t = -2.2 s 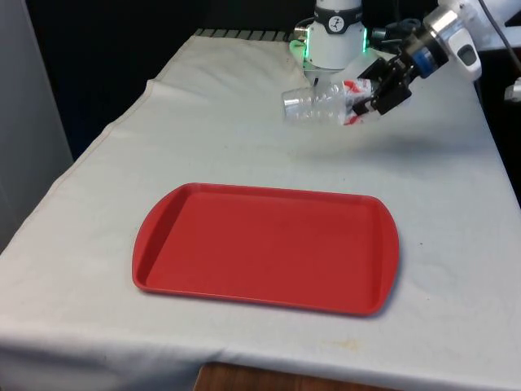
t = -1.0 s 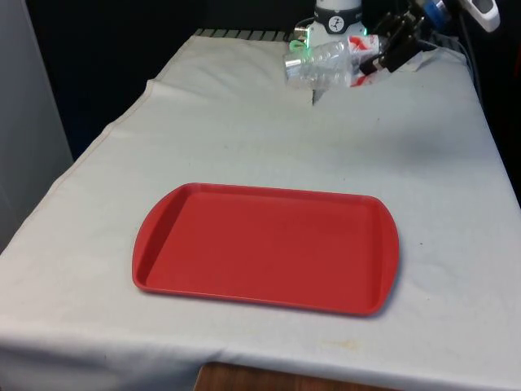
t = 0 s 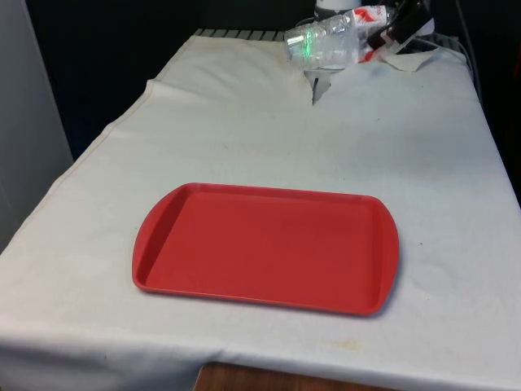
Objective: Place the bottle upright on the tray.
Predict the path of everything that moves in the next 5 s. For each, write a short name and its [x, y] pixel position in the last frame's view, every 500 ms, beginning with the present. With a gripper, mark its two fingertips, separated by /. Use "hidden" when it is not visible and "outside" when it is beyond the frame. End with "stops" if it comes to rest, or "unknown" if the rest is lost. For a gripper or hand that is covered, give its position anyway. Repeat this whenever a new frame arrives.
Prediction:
clear plastic bottle with red label: [352, 36] [354, 30] [356, 23] [356, 17] [357, 11] [357, 7] [358, 3] [360, 0] [365, 0] [373, 0] [386, 5]
black two-finger gripper: [370, 42]/[366, 29] [373, 34]/[369, 21] [375, 25]/[371, 13] [376, 16]/[372, 5] [377, 8]/[374, 0] outside outside outside outside outside outside

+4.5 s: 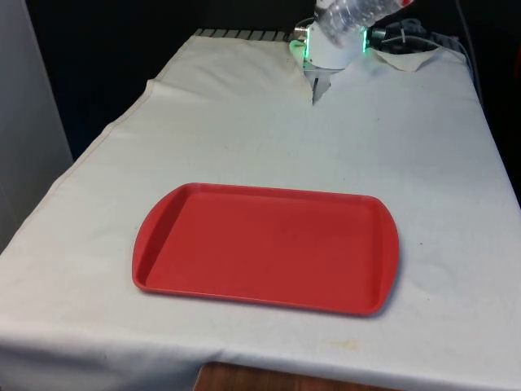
clear plastic bottle with red label: [373, 0] [386, 5] [397, 12] [406, 22] [414, 32] [398, 52] [381, 72] [361, 93] [341, 115] [319, 134] [289, 144]
black two-finger gripper: outside outside outside outside [428, 8]/[434, 1] [409, 31]/[418, 23] [389, 55]/[400, 46] [366, 79]/[379, 70] [342, 103]/[357, 94] [317, 125]/[334, 116] [285, 137]/[303, 128]

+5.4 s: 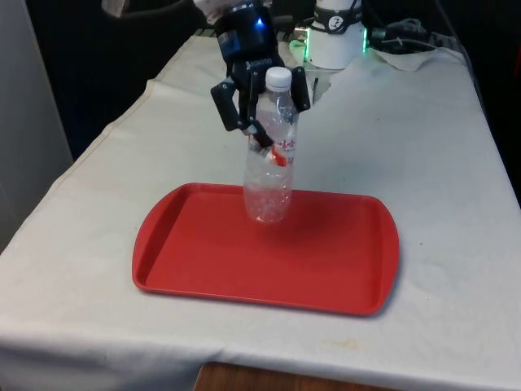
clear plastic bottle with red label: [272, 152] [257, 170] [245, 187] [237, 194] [237, 195] [239, 195] [243, 195] [248, 193] [252, 190] stops
black two-finger gripper: [267, 145]/[285, 137] [252, 165]/[270, 156] [236, 179]/[256, 171] [226, 187]/[247, 178] [225, 187]/[245, 178] [228, 189]/[248, 180] [231, 190]/[251, 181] [236, 187]/[255, 178] [241, 183]/[260, 174] [244, 183]/[262, 174] [245, 184]/[264, 176]

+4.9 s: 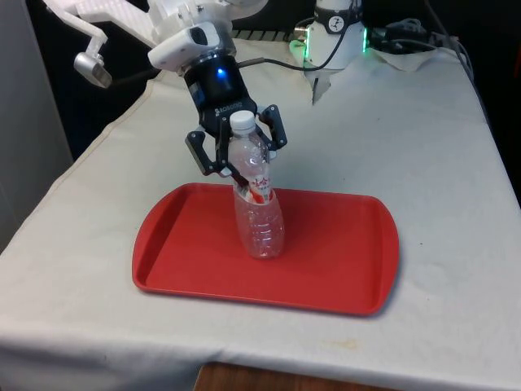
clear plastic bottle with red label: [256, 191] [259, 192] [263, 190] [267, 189] [270, 190] [273, 191] stops
black two-finger gripper: [244, 184]/[263, 175] [250, 186]/[268, 177] [256, 184]/[274, 175] [260, 182]/[279, 173] [264, 183]/[283, 174] [268, 185]/[287, 176] [271, 187]/[290, 178] [272, 187]/[291, 178] [270, 187]/[289, 178] [267, 187]/[292, 176] [252, 190]/[306, 170]

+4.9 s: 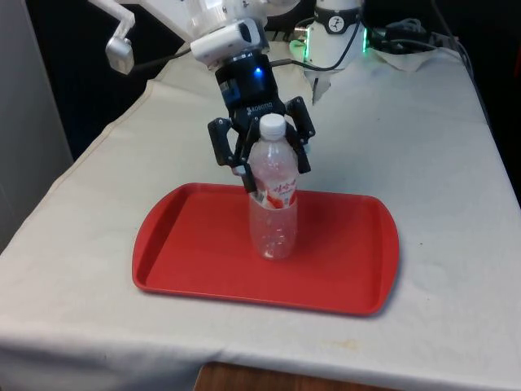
black two-finger gripper: [252, 191]/[305, 170] [252, 188]/[307, 167] [252, 181]/[306, 160] [250, 172]/[302, 153] [235, 168]/[290, 150] [214, 165]/[270, 149] [194, 158]/[250, 143] [185, 134]/[244, 120] [177, 109]/[239, 97] [172, 83]/[236, 72] [168, 58]/[235, 48]

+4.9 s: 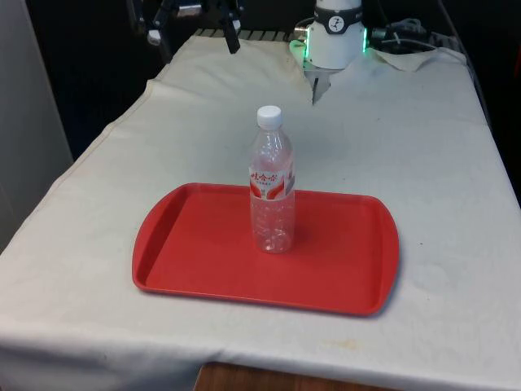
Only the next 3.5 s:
black two-finger gripper: [168, 62]/[234, 51] [168, 45]/[235, 35] [175, 30]/[240, 22] [184, 26]/[246, 19] [194, 29]/[252, 22] [202, 32]/[256, 25] [210, 36]/[261, 28] [217, 38]/[265, 31]

